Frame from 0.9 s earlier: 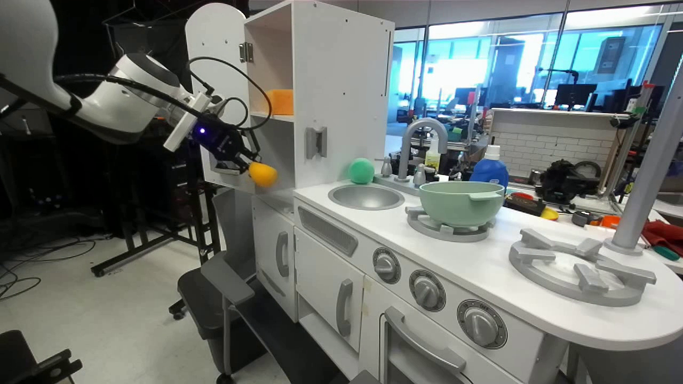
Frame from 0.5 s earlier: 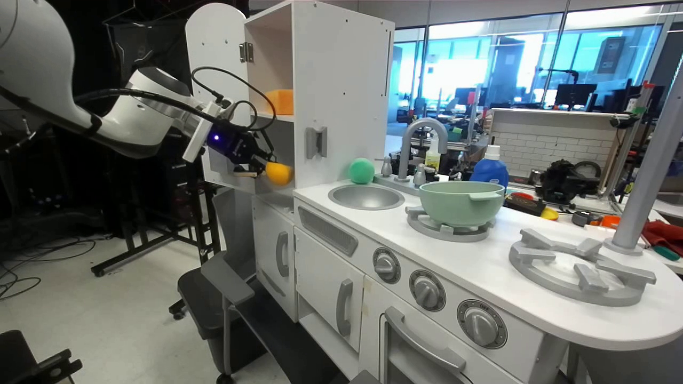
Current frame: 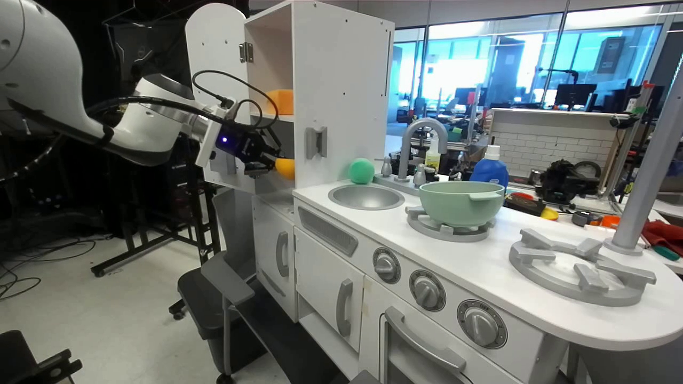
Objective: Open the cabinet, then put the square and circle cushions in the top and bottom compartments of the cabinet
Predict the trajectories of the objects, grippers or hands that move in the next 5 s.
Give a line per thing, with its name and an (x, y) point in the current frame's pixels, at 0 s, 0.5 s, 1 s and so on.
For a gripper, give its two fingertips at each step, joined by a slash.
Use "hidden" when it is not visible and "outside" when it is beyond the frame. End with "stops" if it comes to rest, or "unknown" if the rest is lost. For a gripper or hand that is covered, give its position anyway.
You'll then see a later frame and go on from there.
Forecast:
gripper: (292, 162)/(289, 168) (306, 164)/(304, 170) (309, 156)/(302, 173) (311, 149)/(299, 178) (293, 156)/(274, 183) (259, 130)/(234, 151) (205, 105)/(170, 118) (154, 135)/(102, 139) (102, 175)/(27, 174) (84, 181)/(3, 187) (41, 172)/outside

